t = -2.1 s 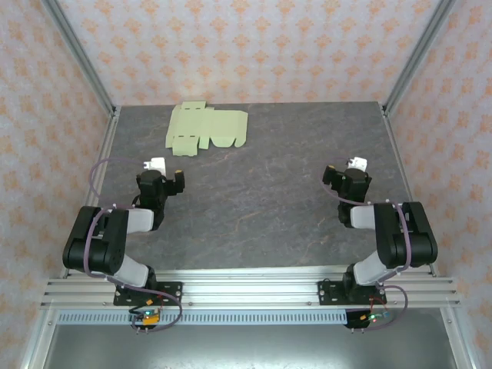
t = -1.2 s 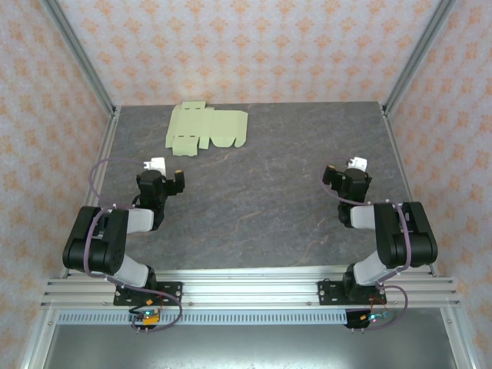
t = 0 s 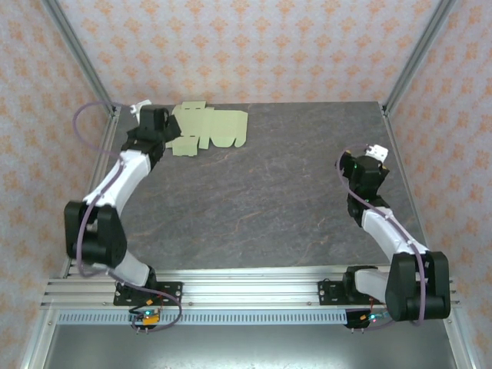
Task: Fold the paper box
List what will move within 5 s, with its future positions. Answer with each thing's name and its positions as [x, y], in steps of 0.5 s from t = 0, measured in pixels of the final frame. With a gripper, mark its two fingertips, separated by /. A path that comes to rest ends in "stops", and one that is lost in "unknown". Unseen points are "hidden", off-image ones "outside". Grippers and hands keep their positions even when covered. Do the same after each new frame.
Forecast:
light green paper box: [204, 128] [205, 128] [206, 127] [210, 125] [216, 126] [228, 132] [245, 147] [260, 154] [265, 151] [258, 149] [257, 149]
robot's left gripper: [141, 134]/[168, 123] [168, 145]/[193, 140] [174, 149]/[196, 144] [180, 147]/[196, 141] [191, 147]/[196, 145] [201, 154]/[203, 153] [240, 179]/[243, 177] [261, 183]/[263, 181] [268, 179]/[270, 176] stops
robot's right gripper: [349, 153]/[376, 165] [368, 149]/[392, 168] [361, 153]/[385, 171] [359, 153]/[382, 172] [353, 155]/[375, 173] [351, 154]/[372, 173] [333, 156]/[347, 174] [302, 170]/[305, 193] [279, 165]/[280, 186] [279, 163]/[279, 174] [280, 164]/[280, 172]

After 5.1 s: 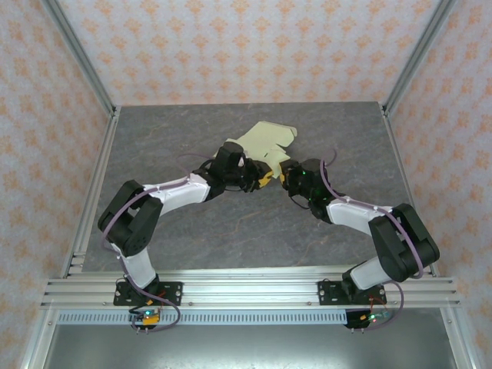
light green paper box: [258, 148] [282, 146] [306, 144] [296, 155] [265, 175] [253, 181] [253, 181] [254, 180] [256, 177] [257, 184] [263, 196]
robot's left gripper: [270, 177]/[273, 173] [258, 170]/[265, 157] [205, 155]/[223, 138] [200, 162]/[220, 147] [204, 177]/[225, 165] [208, 200]/[227, 190] [219, 210]/[232, 206] [226, 203]/[226, 203] [220, 203]/[230, 201] [199, 161]/[220, 157] [209, 159]/[229, 157]
robot's right gripper: [280, 164]/[281, 171] [282, 164]/[283, 166] [304, 140]/[305, 140] [299, 134]/[299, 134] [253, 159]/[265, 162] [287, 172]/[300, 175] [284, 186]/[297, 187] [290, 186]/[291, 186] [292, 184]/[292, 184] [291, 173]/[291, 173] [290, 169]/[290, 163]

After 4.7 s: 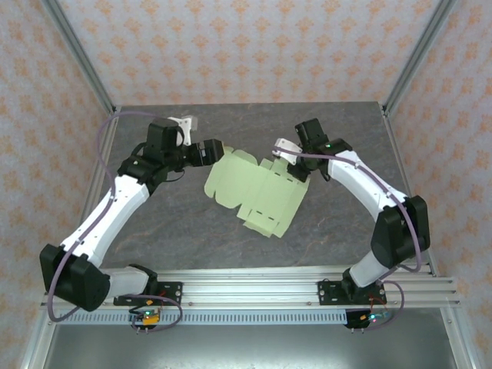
light green paper box: [258, 189] [266, 201] [270, 205] [270, 205] [264, 199] [263, 198] [265, 195] [267, 194] [267, 198] stops
robot's left gripper: [200, 150]/[221, 148] [213, 163]/[233, 160] [220, 169]/[239, 165] [224, 197]/[243, 192] [225, 196]/[244, 190] [218, 160]/[237, 155] [214, 170]/[232, 165] [209, 172]/[227, 168] [205, 177]/[224, 179] [214, 184]/[229, 189] [220, 182]/[234, 189]
robot's right gripper: [292, 167]/[292, 166] [281, 169]/[281, 160] [311, 170]/[322, 170] [304, 204]/[314, 208] [303, 199]/[304, 200] [298, 181]/[299, 181] [290, 165]/[290, 165] [277, 162]/[277, 162] [265, 168]/[265, 167] stops

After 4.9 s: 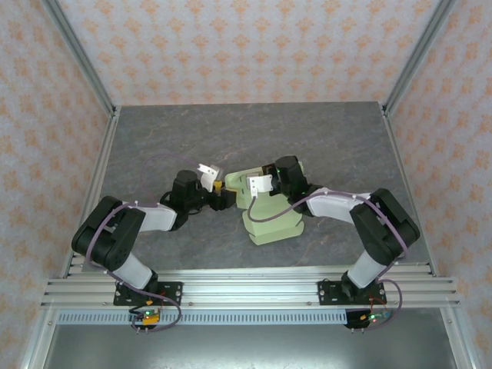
light green paper box: [267, 201] [267, 196] [267, 201] [268, 205] [264, 200] [262, 198] [261, 202] [256, 203] [254, 203] [252, 206] [254, 208]
robot's left gripper: [225, 184]/[237, 192] [203, 182]/[220, 186] [224, 184]/[234, 190] [228, 187]/[240, 195] [233, 191]/[241, 197] [230, 181]/[239, 187] [228, 187]/[237, 194] [224, 187]/[235, 194] [224, 188]/[232, 193] [216, 188]/[229, 195] [223, 187]/[231, 190]
robot's right gripper: [263, 169]/[263, 169] [265, 166]/[265, 166] [260, 172]/[260, 172] [261, 177]/[261, 176] [259, 176]/[259, 176] [253, 166]/[253, 166] [256, 174]/[256, 173] [251, 175]/[251, 174] [250, 175]/[250, 173] [246, 175]/[247, 173] [245, 182]/[246, 173]

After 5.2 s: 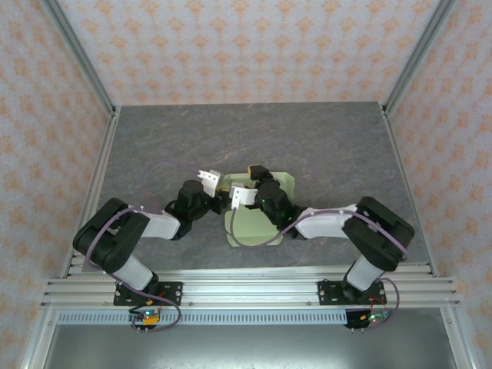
light green paper box: [256, 208] [254, 208] [254, 208] [255, 204] [256, 193] [257, 180] [258, 183] stops
robot's left gripper: [224, 187]/[231, 190] [224, 187]/[230, 189] [224, 186]/[230, 189] [224, 184]/[231, 187] [214, 173]/[229, 178] [206, 176]/[220, 179] [221, 180]/[232, 185] [221, 181]/[234, 187] [213, 183]/[225, 189] [225, 184]/[231, 188] [229, 185]/[236, 188]
robot's right gripper: [245, 186]/[250, 168] [265, 135]/[289, 148] [258, 167]/[262, 187] [258, 171]/[259, 180] [261, 159]/[261, 159] [252, 156]/[252, 156] [250, 158]/[250, 158] [250, 158]/[250, 159] stops

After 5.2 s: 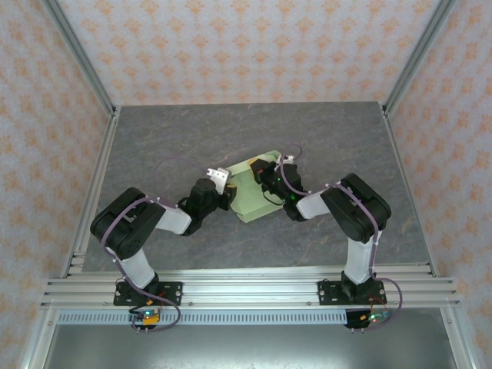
light green paper box: [258, 184] [256, 185] [253, 188] [251, 190] [247, 193] [245, 202] [247, 210] [247, 212] [246, 213] [247, 210] [251, 210]
robot's left gripper: [228, 183]/[234, 186] [222, 179]/[233, 183] [223, 179]/[234, 182] [225, 178]/[230, 179] [227, 174]/[228, 174] [230, 175]/[232, 175] [238, 183]/[240, 184] [239, 184]/[242, 186] [232, 187]/[238, 190] [240, 182]/[241, 183] [241, 182]/[242, 182]
robot's right gripper: [250, 163]/[250, 163] [249, 164]/[249, 164] [249, 164]/[249, 165] [249, 164]/[249, 164] [244, 166]/[247, 171] [257, 168]/[263, 171] [255, 158]/[266, 160] [242, 181]/[251, 183] [242, 182]/[250, 183] [242, 179]/[250, 180] [245, 179]/[255, 180]

